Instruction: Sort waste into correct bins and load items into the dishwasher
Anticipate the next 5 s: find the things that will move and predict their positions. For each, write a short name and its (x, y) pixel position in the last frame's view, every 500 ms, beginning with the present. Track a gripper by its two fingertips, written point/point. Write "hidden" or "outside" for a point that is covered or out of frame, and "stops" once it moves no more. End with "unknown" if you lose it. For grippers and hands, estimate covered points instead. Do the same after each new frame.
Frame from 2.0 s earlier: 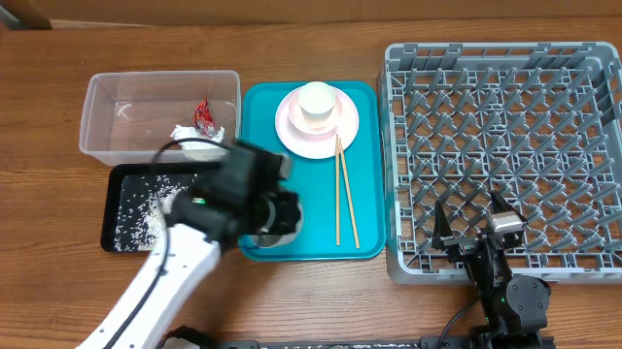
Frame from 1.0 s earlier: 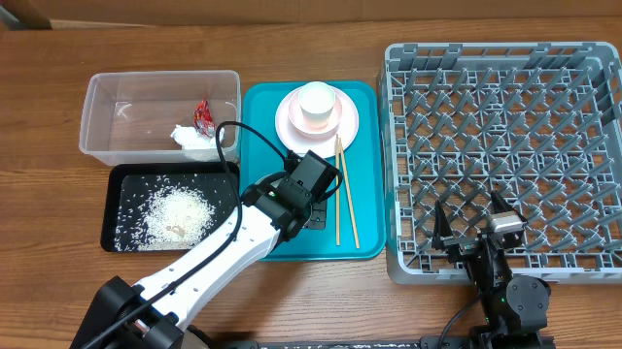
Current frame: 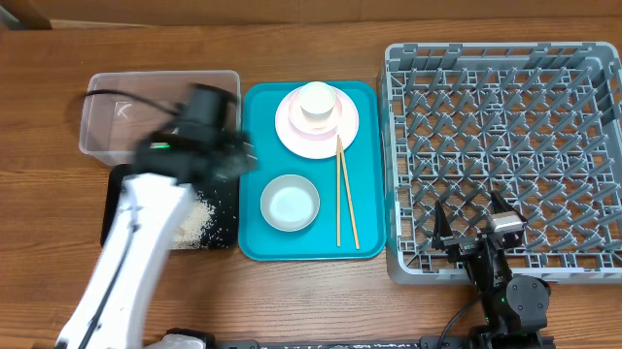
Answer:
robot's left gripper: (191, 172)/(241, 154) (92, 197)/(132, 154) stops
robot's right gripper: (438, 203)/(490, 193) (438, 203)/(490, 193) (438, 203)/(490, 193) (427, 208)/(475, 192) (431, 211)/(471, 197) (443, 203)/(488, 205) (416, 181)/(426, 183) (339, 200)/(350, 200) (333, 199)/(348, 198) (334, 199)/(346, 198) (332, 193)/(342, 193)

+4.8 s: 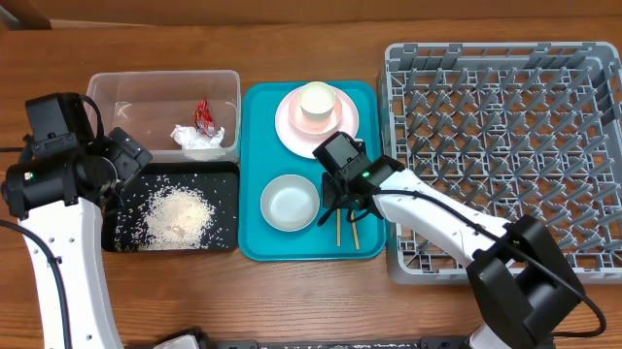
wooden chopstick: (337, 190) (337, 190) (338, 190) (339, 190) (340, 190) (353, 187) (410, 151) (437, 140) (438, 149) hidden (421, 181)
wooden chopstick: (349, 193) (349, 193) (351, 193) (366, 192) stops
robot's right gripper: (332, 195)/(343, 194) (331, 192)/(341, 192) (333, 199)/(344, 199) (335, 202)/(344, 201) (337, 201)/(341, 201) (336, 182)/(337, 182) (409, 159)/(410, 159) (443, 150)/(443, 150) (441, 164)/(441, 164) (435, 166)/(440, 165) (390, 162)/(400, 162)

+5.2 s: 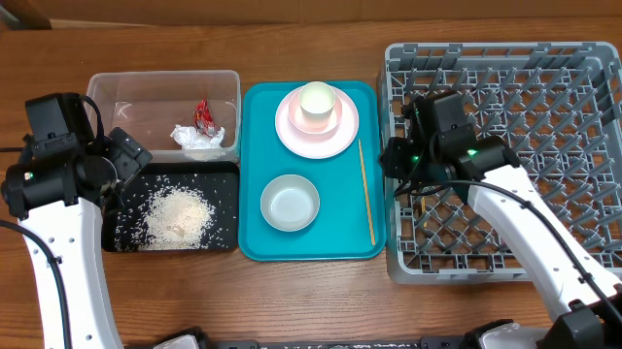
wooden chopstick: (366, 192) (366, 192) (366, 192) (366, 192) (361, 192) (352, 192) (348, 192) (351, 176) (384, 151) (426, 132) (431, 133)
robot's right gripper: (378, 164)/(388, 165) (345, 187)/(360, 185) (349, 196)/(366, 193) (347, 195)/(368, 192) (346, 198)/(367, 195) (342, 200)/(355, 199) (346, 201)/(348, 200) (357, 200)/(357, 200) (386, 150)/(386, 150) (431, 148)/(431, 148) (432, 147)/(433, 147)

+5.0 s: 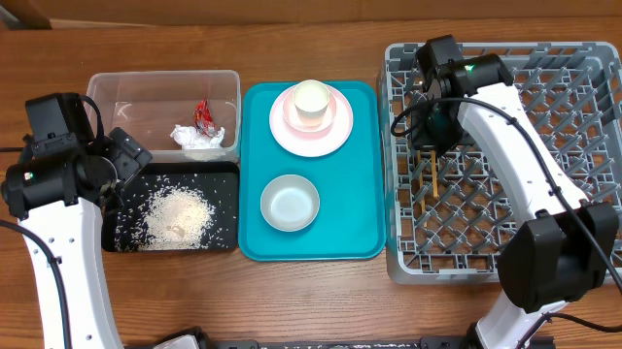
grey bowl: (290, 203) (290, 203) (290, 203) (290, 203) (290, 203) (290, 203) (290, 203) (290, 203) (290, 203) (300, 198) (316, 200)
wooden chopstick: (431, 133) (433, 140) (433, 151) (435, 169) stops
robot's right gripper: (432, 147)/(433, 147) (434, 152)/(434, 152) (432, 162)/(436, 161) (435, 171)/(442, 170) (375, 159)/(389, 161) (291, 179)/(306, 177) (257, 216)/(277, 211) (249, 225)/(269, 219) (255, 225)/(277, 219) (269, 218)/(282, 215) (290, 216)/(297, 215)

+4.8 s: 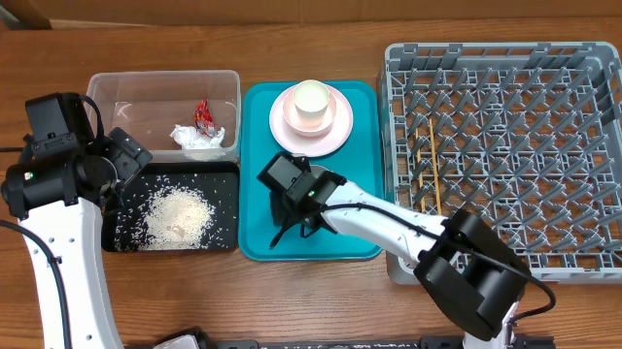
grey bowl: (311, 194) (323, 209) (328, 207) (379, 166) (407, 162) (420, 196) (423, 203) (422, 214) (421, 225) (420, 228) (423, 237)
robot's right gripper: (284, 212)/(291, 210) (293, 218)/(297, 218) (302, 213)/(302, 213) (363, 164)/(363, 164) (407, 157)/(407, 157) (423, 189)/(423, 189) (426, 197)/(426, 197) (431, 205)/(431, 205) (427, 215)/(427, 215) (424, 219)/(424, 220) (440, 221)/(441, 225)

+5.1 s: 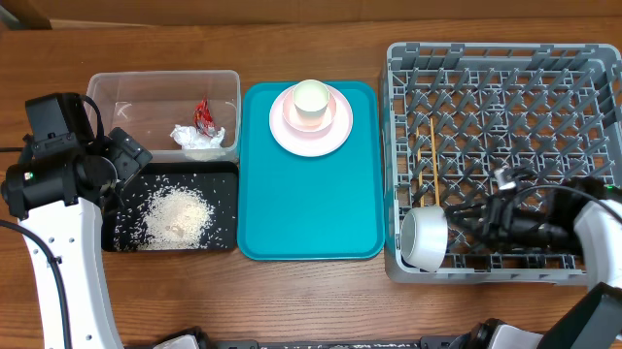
grey bowl: (424, 238) (424, 238) (424, 238) (424, 238) (424, 238) (435, 243) (450, 251) stops
robot's right gripper: (449, 214)/(451, 219) (474, 205)/(475, 208) (449, 223)/(449, 223) (448, 220)/(448, 220) (466, 234)/(466, 234) (419, 252)/(421, 252) (443, 249)/(449, 249) (441, 235)/(471, 240) (445, 250)/(490, 262) (430, 236)/(485, 253) (418, 230)/(471, 245)

